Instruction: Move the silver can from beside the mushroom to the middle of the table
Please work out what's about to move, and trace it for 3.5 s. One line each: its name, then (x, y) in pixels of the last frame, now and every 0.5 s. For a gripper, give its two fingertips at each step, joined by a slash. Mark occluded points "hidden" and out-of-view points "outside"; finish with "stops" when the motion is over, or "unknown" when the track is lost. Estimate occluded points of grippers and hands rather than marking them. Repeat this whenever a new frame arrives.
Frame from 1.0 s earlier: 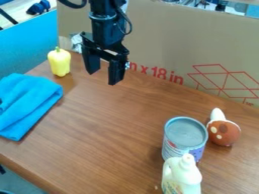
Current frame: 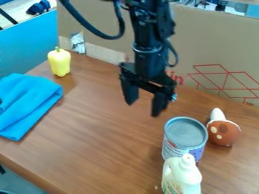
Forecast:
silver can with purple label: (185, 142) (185, 142) (185, 142) (185, 142) (183, 141) (139, 117) (114, 105) (104, 101)
black robot gripper: (131, 104)/(155, 116) (154, 105)/(181, 119) (168, 116)/(196, 130) (180, 129)/(209, 145) (178, 139)/(206, 160) (128, 109)/(154, 124) (102, 98)/(125, 112) (91, 95)/(114, 109)

